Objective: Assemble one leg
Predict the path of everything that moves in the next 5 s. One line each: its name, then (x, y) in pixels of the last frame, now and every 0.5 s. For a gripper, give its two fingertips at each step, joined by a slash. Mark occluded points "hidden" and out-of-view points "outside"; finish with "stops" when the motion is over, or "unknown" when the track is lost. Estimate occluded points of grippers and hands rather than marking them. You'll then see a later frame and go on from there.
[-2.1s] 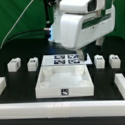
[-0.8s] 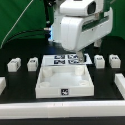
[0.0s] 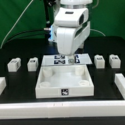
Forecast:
white square tabletop: (65, 82) (65, 82) (65, 82) (65, 82) (64, 82) (63, 81) (65, 82) (76, 85) (90, 88) (95, 89) (95, 89)
gripper: (73, 62)/(79, 54) (74, 64)/(77, 56) (73, 68)/(71, 59) (70, 73)/(69, 63) (70, 74)/(70, 66) (70, 71)/(70, 70) (70, 71)/(70, 70) (81, 74)/(81, 73) (93, 77)/(93, 75) (96, 77)/(96, 76) (97, 81)/(94, 73)

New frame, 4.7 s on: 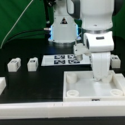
gripper: (97, 79)/(95, 74) (97, 82)/(94, 72) (98, 74)/(95, 65) (94, 65)/(93, 58) (88, 65)/(97, 58) (92, 62)/(109, 58) (108, 60)/outside (109, 60)/outside (107, 59)/(124, 57) (109, 60)/outside (110, 60)/outside

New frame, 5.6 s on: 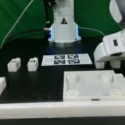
white table leg: (115, 61) (115, 61) (115, 62) (113, 53) (107, 42) (107, 45) (107, 45) (109, 43) (109, 47) (111, 54) (112, 61)
gripper: (109, 63)/outside (107, 65)/(123, 63) (112, 64)/(119, 64) (111, 59)/(118, 58) (103, 43)/(111, 43) (105, 47)/(113, 46) (104, 44)/(113, 42) (105, 42)/(114, 41) (105, 45)/(115, 43) (111, 55)/(123, 53) (106, 57)/(118, 56)

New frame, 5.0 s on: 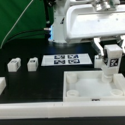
white table leg: (112, 61) (116, 68) (118, 74) (119, 77) (119, 78) stops
gripper: (106, 57)/(118, 56) (111, 64)/(122, 62) (116, 71)/outside (116, 74)/outside (115, 76)/outside (110, 78)/outside (106, 70)/outside (108, 60)/outside (104, 62)/outside (104, 62)/outside (106, 70)/outside

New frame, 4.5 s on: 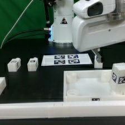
white table leg: (119, 79) (119, 79) (119, 79) (119, 79) (117, 79) (117, 79) (116, 79) (116, 79) stops
gripper: (104, 62)/outside (106, 70)/outside (106, 72)/outside (104, 77)/outside (112, 75)/(124, 72) (112, 75)/(124, 73) (110, 73)/(122, 75) (111, 72)/(120, 76) (114, 72)/(119, 77) (111, 69)/(123, 80) (106, 71)/outside

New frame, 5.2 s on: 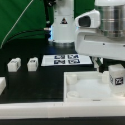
white table leg: (117, 80) (117, 80) (117, 80) (117, 80) (116, 80) (118, 80) (119, 80) (120, 80) stops
gripper: (104, 72)/outside (102, 75)/outside (104, 76)/outside (110, 75)/(123, 74) (111, 74)/(123, 75) (115, 73)/(124, 77) (118, 73)/(124, 78) (118, 70)/outside (112, 71)/outside (109, 74)/outside (108, 77)/outside

